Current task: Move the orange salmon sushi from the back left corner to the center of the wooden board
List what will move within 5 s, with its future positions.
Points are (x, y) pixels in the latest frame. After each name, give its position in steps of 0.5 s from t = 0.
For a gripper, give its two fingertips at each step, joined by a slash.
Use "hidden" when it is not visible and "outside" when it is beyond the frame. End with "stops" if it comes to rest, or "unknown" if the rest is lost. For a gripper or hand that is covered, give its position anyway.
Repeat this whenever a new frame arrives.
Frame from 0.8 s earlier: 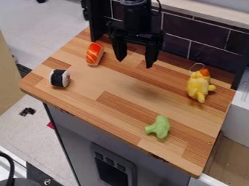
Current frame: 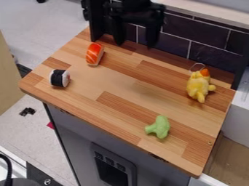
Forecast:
orange salmon sushi: (95, 54) (95, 54) (95, 54) (95, 54) (95, 54) (95, 54) (94, 54) (92, 51) (92, 36) (105, 24) (127, 29)
black robot gripper: (119, 44)/(151, 48) (103, 41)/(133, 44) (87, 38)/(115, 40) (83, 38)/(109, 39) (81, 42)/(106, 45) (79, 50)/(104, 54) (82, 56)/(103, 59) (84, 56)/(102, 59) (83, 41)/(101, 43) (96, 29)/(116, 31) (117, 35)/(138, 38)

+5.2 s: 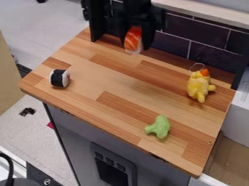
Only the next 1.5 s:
orange salmon sushi: (134, 40) (130, 61) (126, 73) (122, 80)
black robot gripper: (125, 47)/(146, 50) (121, 66)/(140, 71) (117, 77)/(137, 83) (109, 84)/(133, 90)

